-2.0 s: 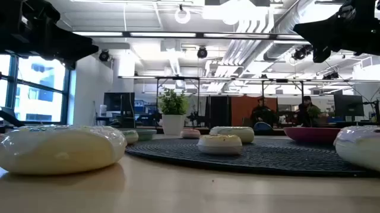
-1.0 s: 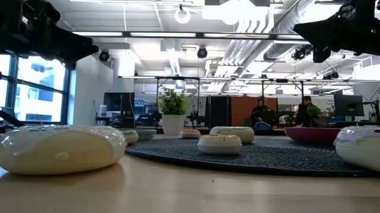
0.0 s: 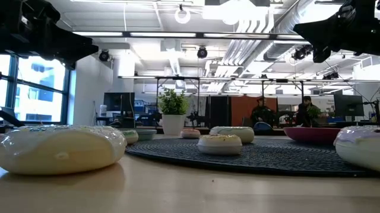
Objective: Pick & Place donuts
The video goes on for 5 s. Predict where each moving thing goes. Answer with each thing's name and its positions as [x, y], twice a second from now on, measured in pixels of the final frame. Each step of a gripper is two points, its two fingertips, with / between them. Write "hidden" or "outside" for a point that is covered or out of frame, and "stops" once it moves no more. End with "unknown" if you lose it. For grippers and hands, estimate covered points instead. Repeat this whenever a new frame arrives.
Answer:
robot's left gripper: [97, 51]/[92, 45] [97, 51]/[92, 45] [97, 51]/[92, 45] [97, 51]/[92, 45] [96, 49]/[89, 43] [100, 43]/[98, 36] [112, 34]/[110, 26] [122, 36]/[122, 30] [123, 38]/[123, 33] [122, 41]/[122, 36] [121, 43]/[121, 38]
robot's right gripper: [295, 28]/[295, 28] [295, 28]/[295, 28] [295, 28]/[295, 28] [295, 28]/[295, 28] [294, 28]/[294, 28] [295, 25]/[295, 25] [292, 29]/[291, 32] [267, 33]/[265, 40] [230, 106]/[229, 109] [227, 134]/[226, 135] [230, 137]/[230, 137]

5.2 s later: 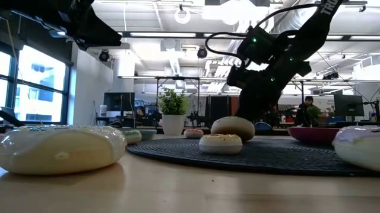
large pale iced donut: [233, 130] [265, 131] [298, 132] [307, 132] [301, 132] [301, 132] [301, 132] [303, 132] [307, 132] stops
small yellow sprinkled donut: [220, 144] [220, 144] [220, 144] [220, 144] [220, 144] [220, 144] [223, 145] [236, 146] [247, 148] stops
red plate: [322, 135] [321, 135] [320, 135] [318, 135] [316, 135] [316, 135] [317, 135] [324, 135] [334, 136] stops
round dark woven placemat: [268, 154] [268, 154] [268, 154] [268, 154] [268, 154] [268, 154] [270, 154] [274, 157] [277, 160] stops
robot's right gripper: [226, 133]/[226, 133] [279, 101]/[279, 101] [317, 127]/[317, 127] [290, 125]/[292, 123] [281, 71]/[276, 79] [344, 91]/[325, 105] outside/[358, 145] outside outside outside outside

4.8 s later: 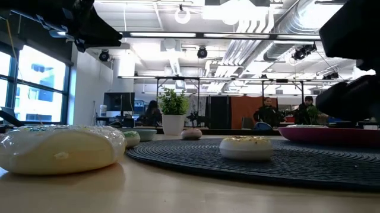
large pale iced donut: [307, 132] [307, 132] [307, 132] [293, 132] [275, 129] [263, 132] stops
large purple iced donut: hidden [354, 98] [338, 96] [330, 117] [315, 130] [300, 121] [295, 123] [297, 125] stops
large white sprinkled donut: [61, 150] [61, 150] [61, 150] [61, 150] [61, 150] [61, 150] [61, 150] [61, 150] [61, 150] [61, 150] [69, 141]
small light pink donut: [191, 134] [191, 134] [191, 134] [191, 134] [181, 134] stops
small green iced donut: [122, 140] [122, 140] [122, 140] [122, 140] [107, 141] stops
red plate: [334, 136] [334, 136] [334, 136] [321, 136] [301, 135] [291, 136] stops
robot's left gripper: [121, 43]/[122, 37] [123, 37]/[124, 30] [123, 36]/[124, 30] [123, 36]/[124, 30] [123, 37]/[124, 30] [123, 36]/[124, 30] [123, 34]/[121, 25] [123, 33]/[119, 23] [121, 56]/[108, 42] [116, 107]/[96, 96] [99, 139]/[76, 131]
robot's right gripper: outside [348, 98]/[346, 99] [336, 91]/[336, 91] [329, 112]/[330, 112] [317, 134]/[319, 134] [300, 111]/[304, 113] [296, 109]/[300, 109] [254, 56]/[254, 63] [238, 83]/[236, 89] [214, 55]/[212, 62] [218, 59]/[215, 65]

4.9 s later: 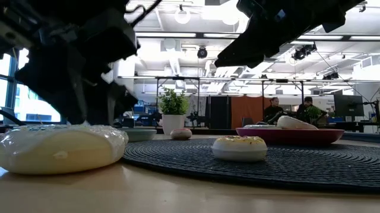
large white sprinkled donut: [61, 150] [103, 108] [189, 50] [204, 42] [207, 34] [210, 27] [212, 31] [217, 41] [254, 88] [284, 116] [290, 125]
robot's left gripper: [102, 136]/[78, 127] [104, 130]/[103, 130] [201, 51]/[201, 50] [197, 58]/[197, 57] [206, 42]/[206, 41] [205, 42]/[205, 41] [208, 38]/[208, 38] [212, 50]/[212, 40] [210, 77]/[212, 59] [210, 78]/[212, 62] [210, 76]/[211, 58]
robot's right gripper: [218, 59]/[215, 65] [228, 46]/[218, 50] [242, 16]/[227, 10] [239, 34]/[226, 24] [242, 27]/[228, 18] [235, 18]/[222, 10] [231, 22]/[219, 15] [229, 32]/[226, 31] [257, 80]/[256, 79] [293, 112]/[292, 112] [306, 126]/[297, 119]

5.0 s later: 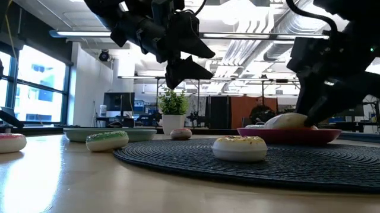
small light pink donut: [181, 134] [181, 134] [181, 134] [181, 134] [181, 134] [180, 134] [170, 117] [131, 114] [126, 131] stops
robot's left gripper: [210, 76]/[211, 58] [188, 47]/[183, 26] [149, 47]/[146, 38] [152, 61]/[151, 54] [176, 120]/[179, 120] [179, 133]/[182, 134] [171, 114]/[171, 114] [132, 112]/[132, 112] [125, 118]/[127, 120] [137, 100]/[139, 99] [144, 89]/[147, 87]
robot's right gripper: [306, 126]/[297, 119] [287, 75]/[275, 72] [269, 53]/[250, 64] [253, 116]/[232, 118] [252, 119]/[232, 122] [253, 124]/[234, 125] [251, 124]/[233, 125] [244, 124]/[229, 125] [239, 126]/[226, 127] [239, 127]/[227, 132] [246, 151]/[235, 154]

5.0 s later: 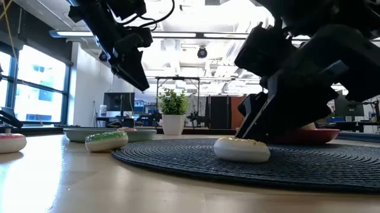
small yellow sprinkled donut: [242, 150] [183, 117] [135, 95] [135, 115] [135, 131] [133, 130] stops
small green iced donut: [107, 141] [107, 141] [107, 141] [107, 141] [107, 141] [107, 141] [107, 141] [107, 141] [107, 141] [110, 139] [114, 137]
robot's left gripper: [144, 89]/[147, 87] [142, 69]/[146, 68] [136, 35]/[141, 32] [132, 42]/[136, 40] [133, 43]/[136, 39] [114, 60]/[109, 49] [112, 81]/[106, 69] [117, 126]/[112, 122] [112, 143]/[107, 142] [128, 108]/[128, 108] [110, 132]/[111, 132]
robot's right gripper: [246, 151]/[235, 154] [196, 104]/[195, 105] [135, 101]/[135, 102] [142, 132]/[143, 132] [134, 125]/[140, 125] [142, 117]/[145, 114] [187, 77]/[186, 73] [233, 47]/[229, 48] [261, 62]/[256, 67] [250, 44]/[244, 52] [249, 42]/[242, 48]

